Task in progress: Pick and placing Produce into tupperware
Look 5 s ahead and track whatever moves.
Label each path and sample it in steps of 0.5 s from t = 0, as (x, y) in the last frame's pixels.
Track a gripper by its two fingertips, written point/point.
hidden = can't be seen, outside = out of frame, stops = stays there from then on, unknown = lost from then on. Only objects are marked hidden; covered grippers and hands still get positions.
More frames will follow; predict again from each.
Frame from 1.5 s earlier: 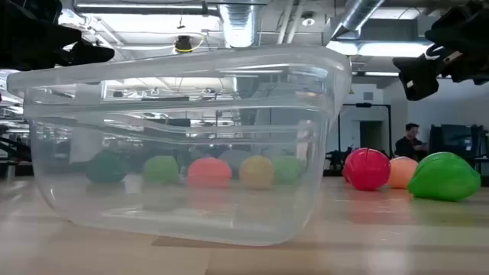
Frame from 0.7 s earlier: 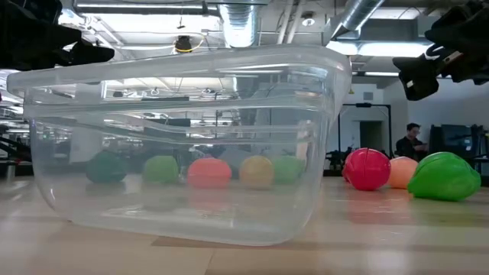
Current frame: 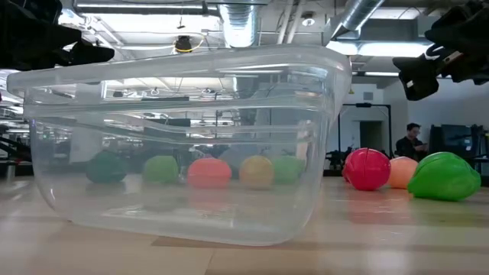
robot's left gripper: (113, 56)/(82, 39) (113, 56)/(82, 39) (113, 56)/(82, 39) (113, 56)/(82, 39) (114, 24)/outside (119, 17)/outside (125, 26)/outside (128, 51)/(124, 22) (129, 52)/(122, 20) (128, 40)/(119, 10) (92, 107)/(80, 105)
robot's right gripper: (426, 37)/(394, 62) (426, 36)/(394, 62) (426, 37)/(394, 62) (426, 37)/(394, 62) (426, 35)/(393, 56) outside outside outside outside outside/(380, 13) outside/(366, 0)

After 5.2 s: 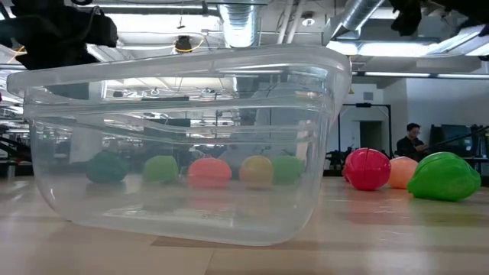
dark green bell pepper: (107, 167) (107, 167) (107, 167) (107, 167) (108, 167) (109, 167) (109, 167) (109, 167) (110, 165) (114, 152) (119, 136)
robot's left gripper: (89, 112)/(78, 109) (103, 109)/(95, 108) (101, 127)/(92, 127) (105, 125)/(101, 126) (111, 134)/(107, 136) (115, 151)/(109, 159) (117, 158)/(109, 165) (115, 177)/(108, 186) (114, 180)/(109, 185) (119, 170)/(117, 173) (131, 136)/(131, 131)
robot's right gripper: outside (354, 22)/(355, 37) (379, 57)/(377, 65) (421, 73)/(404, 77) (433, 79)/(420, 83) (433, 70)/(423, 76) (430, 70)/(421, 76) stops

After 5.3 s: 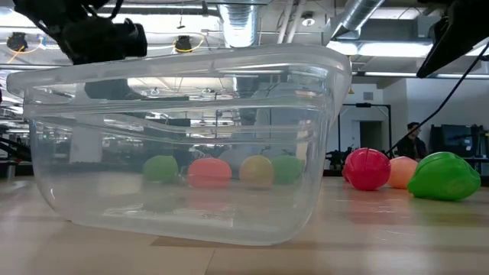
dark green bell pepper: (127, 116) (131, 79) (140, 44) (156, 30) (186, 31) (194, 62) (204, 91) (192, 118) (193, 160) (189, 168) (188, 170)
robot's left gripper: (137, 117)/(137, 107) (145, 88)/(141, 67) (156, 60)/(149, 31) (171, 50)/(161, 10) (211, 47)/(201, 1) (215, 76)/(212, 38) (231, 110)/(231, 83) (207, 128)/(201, 108) (224, 109)/(221, 83) (196, 58)/(191, 27) outside
robot's right gripper: (428, 69)/(420, 76) (427, 69)/(420, 76) (426, 67)/(419, 75) (424, 63)/(417, 73) (434, 55)/(423, 67) (459, 22)/(437, 44) (468, 10)/(443, 36) (476, 3)/(449, 32) (470, 10)/(447, 36) (485, 40)/(465, 73) (478, 99)/(456, 111)

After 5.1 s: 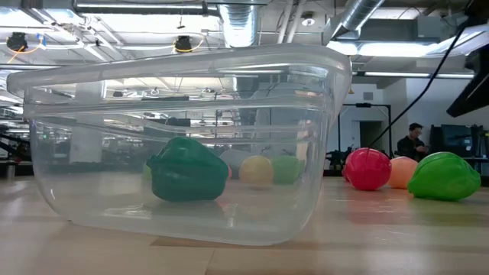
bright green toy lettuce: (445, 176) (445, 176) (444, 177) (444, 177) (444, 177) (444, 177) (443, 177) (444, 175) (447, 164) (446, 110) (422, 48)
robot's left gripper: outside outside outside (80, 6)/outside stops
robot's right gripper: (470, 106)/(450, 115) (479, 123)/(455, 128) (463, 135)/(439, 137) (455, 149)/(430, 150) (451, 175)/(425, 171) (443, 196)/(424, 190) (435, 193)/(420, 187) (434, 193)/(421, 187) (440, 182)/(427, 181) (431, 110)/(423, 128) (400, 35)/(392, 76)

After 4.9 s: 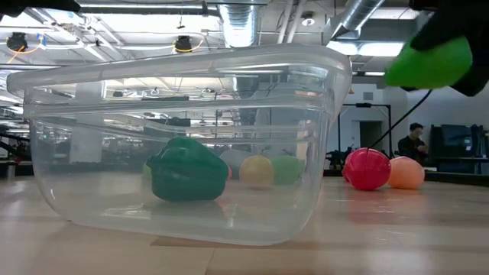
bright green toy lettuce: (431, 60) (386, 2) (320, 4) (255, 6) (244, 31) (242, 53) (219, 82) (222, 95) (261, 173) (252, 173) (243, 173)
robot's left gripper: (80, 6)/outside (75, 2)/outside outside outside outside outside outside outside outside (101, 21)/(97, 11) (101, 90)/(93, 82)
robot's right gripper: (408, 49)/(400, 86) outside/(360, 26) outside/(294, 6) outside/(228, 27) outside/(225, 47) (229, 25)/(238, 64) (190, 72)/(208, 107) (196, 86)/(212, 112) (190, 45)/(209, 88) outside outside

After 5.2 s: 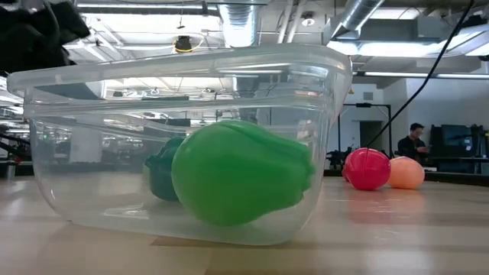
robot's left gripper: (109, 111)/(104, 108) (141, 125)/(135, 123) (160, 148)/(149, 149) (181, 158)/(173, 166) (175, 166)/(168, 171) (171, 170)/(166, 172) (170, 170)/(166, 172) (169, 171)/(165, 172) (170, 171)/(167, 171) (182, 182)/(176, 187) (177, 179)/(170, 184)

